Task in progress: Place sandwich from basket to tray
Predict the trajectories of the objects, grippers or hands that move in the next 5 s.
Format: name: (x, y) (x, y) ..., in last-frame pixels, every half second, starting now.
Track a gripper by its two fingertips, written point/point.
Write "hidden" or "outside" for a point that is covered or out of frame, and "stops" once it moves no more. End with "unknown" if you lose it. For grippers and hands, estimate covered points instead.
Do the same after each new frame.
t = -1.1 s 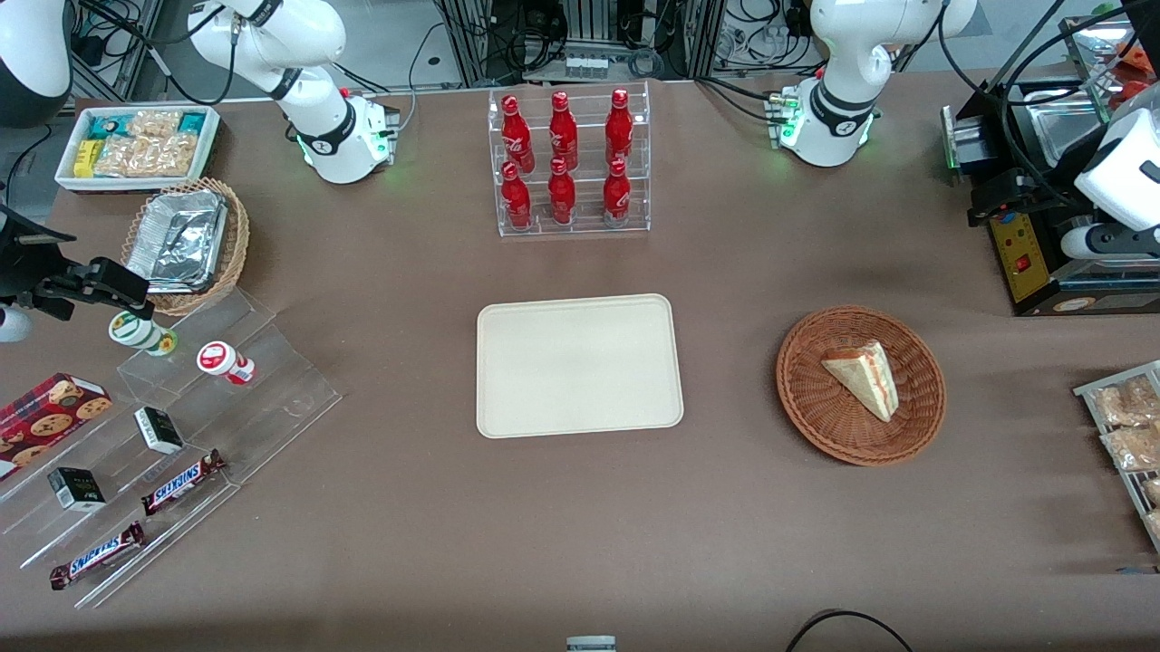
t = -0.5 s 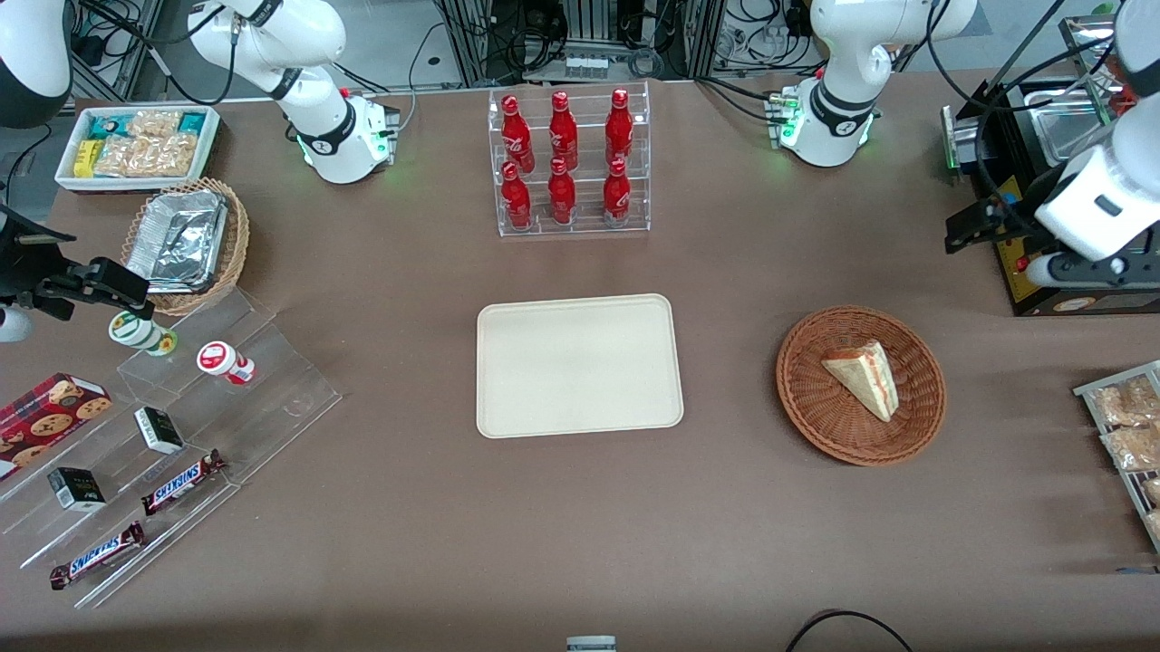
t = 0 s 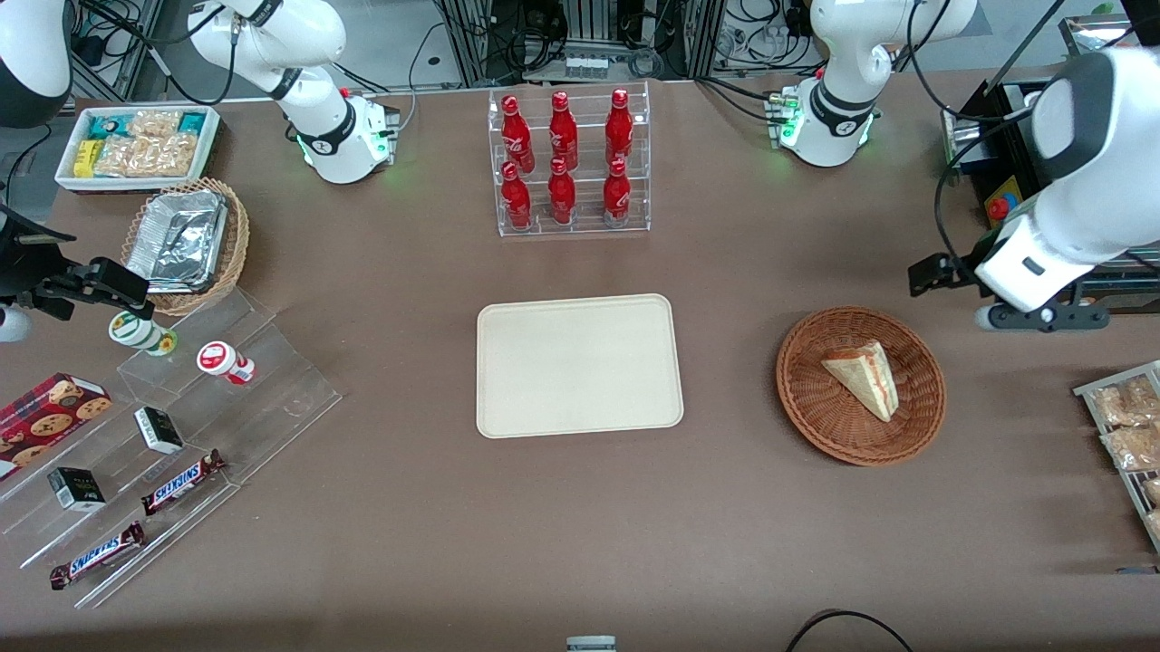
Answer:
triangular sandwich: (866, 377) (866, 377) (866, 377) (866, 377) (866, 377) (866, 377) (864, 376) (849, 375) (780, 378) (695, 383) (622, 376)
gripper: (915, 290)/(979, 290) (889, 325)/(946, 324) (877, 349)/(925, 331) (871, 373)/(904, 340) (864, 382)/(893, 347) (854, 381)/(883, 346) (855, 377)/(874, 354) (850, 366)/(860, 357) (780, 356)/(789, 353) (688, 358)/(696, 356) (614, 351)/(622, 349)

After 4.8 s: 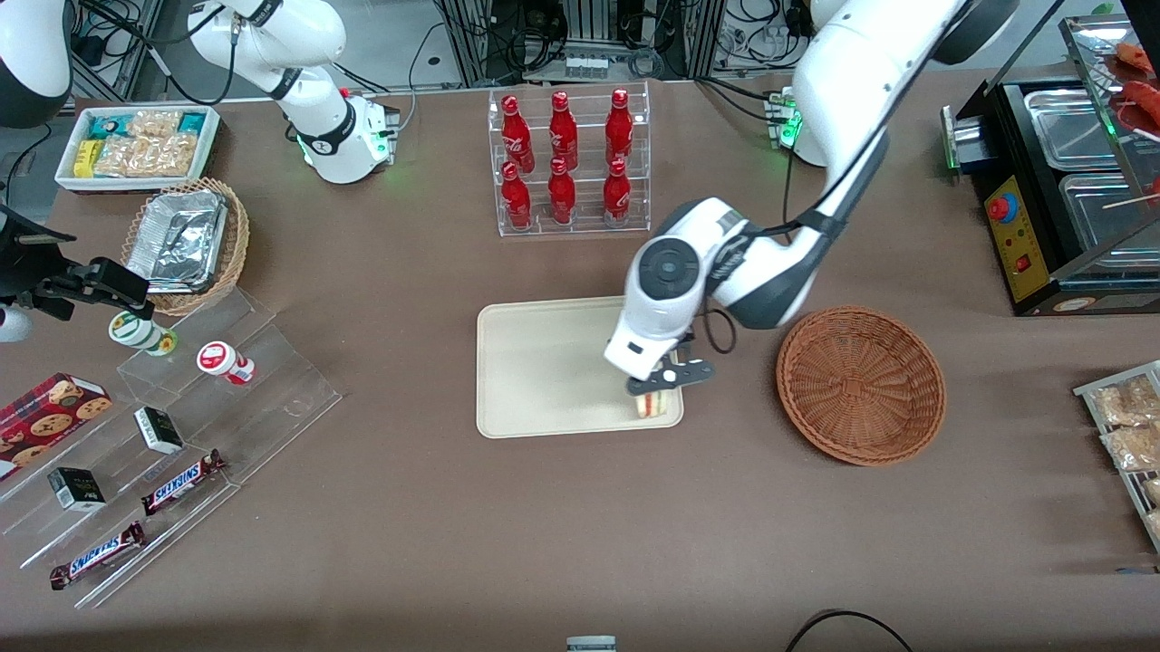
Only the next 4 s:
triangular sandwich: (647, 380) (595, 371) (580, 365) stops
gripper: (645, 356)/(653, 355) (586, 346)/(595, 344) (571, 344)/(578, 342) (574, 344)/(582, 342) (561, 349)/(592, 340) (555, 354)/(605, 338) (607, 353)/(663, 335) (708, 352)/(770, 343) (793, 328)/(858, 326)

